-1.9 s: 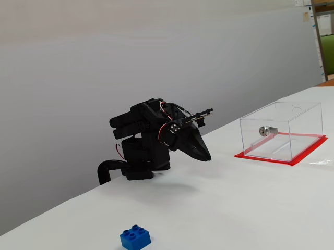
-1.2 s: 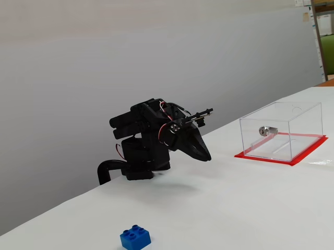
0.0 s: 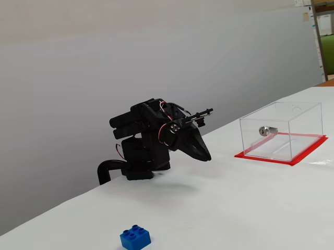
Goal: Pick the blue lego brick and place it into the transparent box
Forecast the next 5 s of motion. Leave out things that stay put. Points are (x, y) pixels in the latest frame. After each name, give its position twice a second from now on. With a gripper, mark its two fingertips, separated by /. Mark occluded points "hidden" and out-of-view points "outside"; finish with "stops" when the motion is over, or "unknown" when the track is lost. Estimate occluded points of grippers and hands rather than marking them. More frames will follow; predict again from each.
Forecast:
black robot gripper: (207, 160)/(210, 159) (207, 160)/(210, 159) (207, 160)/(210, 159) (207, 160)/(210, 159) (207, 160)/(210, 159) (207, 160)/(210, 159) (207, 160)/(210, 159) (206, 158)/(210, 156) (207, 131)/(211, 130) (210, 114)/(213, 113) (203, 109)/(207, 108)

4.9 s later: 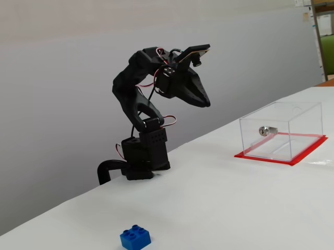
black robot gripper: (205, 106)/(209, 105) (195, 120)/(200, 119) (184, 133)/(190, 133) (171, 148)/(179, 147) (146, 165)/(161, 165) (121, 183)/(143, 182) (102, 202)/(131, 203) (108, 215)/(134, 220) (115, 221)/(141, 226) (120, 228)/(146, 231) (120, 235)/(145, 241)

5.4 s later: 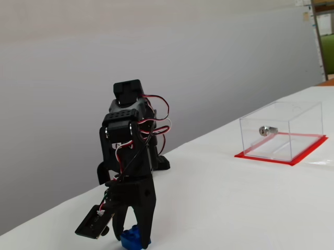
blue lego brick: (135, 238) (134, 238) (141, 232) (145, 200) (154, 142) (171, 98) (209, 73) (242, 54) (259, 49) (271, 68) (280, 80)
black robot gripper: (120, 240)/(145, 248) (120, 245)/(136, 249) (127, 241)/(145, 244) (130, 211)/(151, 207) (138, 147)/(161, 141) (156, 102)/(180, 91) (201, 79)/(220, 64) (242, 56)/(253, 45) (266, 49)/(268, 43) (280, 68)/(278, 62) (289, 80)/(286, 75)

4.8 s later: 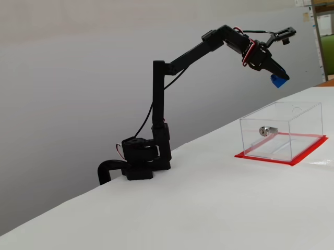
blue lego brick: (279, 79) (280, 82) (289, 117) (295, 143) stops
black robot gripper: (289, 79)/(285, 74) (290, 82)/(286, 77) (290, 84)/(287, 77) (291, 85)/(287, 77) (288, 81)/(284, 75) (280, 70)/(279, 68) (247, 83)/(249, 81) (228, 102)/(231, 100) (217, 124)/(220, 122) (217, 139)/(221, 136) (213, 147)/(217, 145)

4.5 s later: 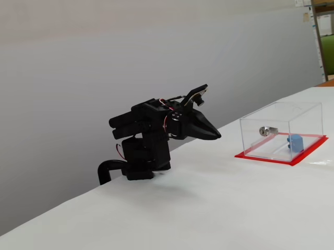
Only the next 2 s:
black robot gripper: (217, 139)/(221, 136) (213, 147)/(217, 145) (210, 155)/(213, 153) (207, 161)/(210, 159) (207, 161)/(210, 159)

